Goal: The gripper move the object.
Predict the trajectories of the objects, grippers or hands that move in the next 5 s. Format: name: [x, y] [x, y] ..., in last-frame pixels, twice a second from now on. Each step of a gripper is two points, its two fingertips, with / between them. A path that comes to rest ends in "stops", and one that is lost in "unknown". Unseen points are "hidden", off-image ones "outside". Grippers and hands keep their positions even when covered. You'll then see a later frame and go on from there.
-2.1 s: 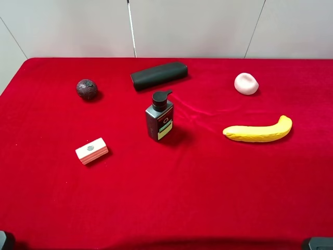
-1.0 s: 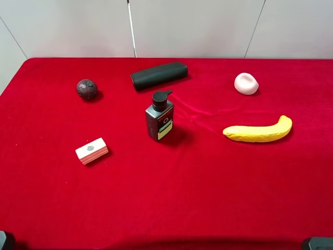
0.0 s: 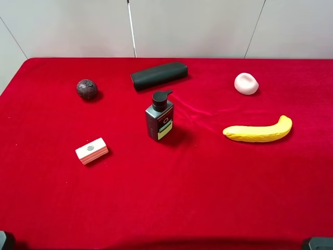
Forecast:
black robot gripper: outside outside outside outside [314, 39]/[311, 28] [270, 25]/[265, 17] [221, 17]/[216, 10] [191, 21]/[186, 17] [173, 40]/[169, 36] [169, 59]/[165, 55] [165, 73]/[161, 68]

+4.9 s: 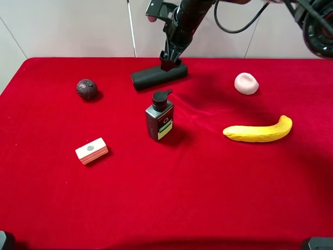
black leather glasses case: [159, 76] [159, 76] [159, 76] [159, 76] [159, 76] [159, 75] [158, 74] [159, 73] [160, 71] [163, 55] [173, 31]
black robot gripper: [166, 71]/[163, 67] [160, 79]/[157, 72] [157, 84]/[155, 74] [156, 88]/[155, 72] [155, 90]/[155, 72] [154, 88]/[155, 74] [154, 86]/[155, 75] [154, 85]/[155, 74] [155, 83]/[156, 73] [157, 69]/[158, 58] [167, 43]/[166, 32]

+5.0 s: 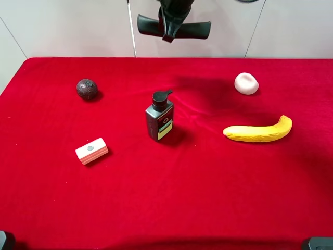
black leather glasses case: [174, 29] [196, 13] [219, 3] [252, 29] [289, 66] [273, 97] [260, 122] [249, 147] [240, 159] [233, 162] [229, 160]
black robot gripper: [168, 41]/[167, 30] [188, 20]/[186, 11] [212, 6]/[208, 1] [251, 38]/[238, 29] [296, 85]/[270, 67] [283, 126]/[254, 99] [269, 155]/[242, 125] [256, 182]/[232, 149] [241, 190]/[223, 161] [230, 190]/[217, 163] [227, 189]/[214, 161]

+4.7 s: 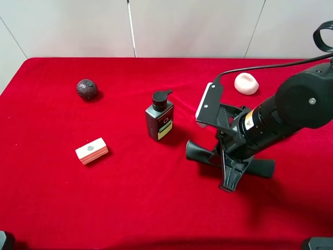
black leather glasses case: [230, 161] [229, 160] [228, 160] [227, 163] [226, 166] [225, 170] [224, 175] [222, 180] stops
black robot gripper: [227, 189]/[214, 161] [226, 188]/[213, 160] [226, 188]/[213, 160] [226, 188]/[213, 162] [227, 189]/[213, 165] [228, 189]/[213, 167] [226, 187]/[211, 171] [225, 185]/[209, 175] [253, 186]/[241, 177] [283, 188]/[274, 179] [313, 189]/[307, 180]

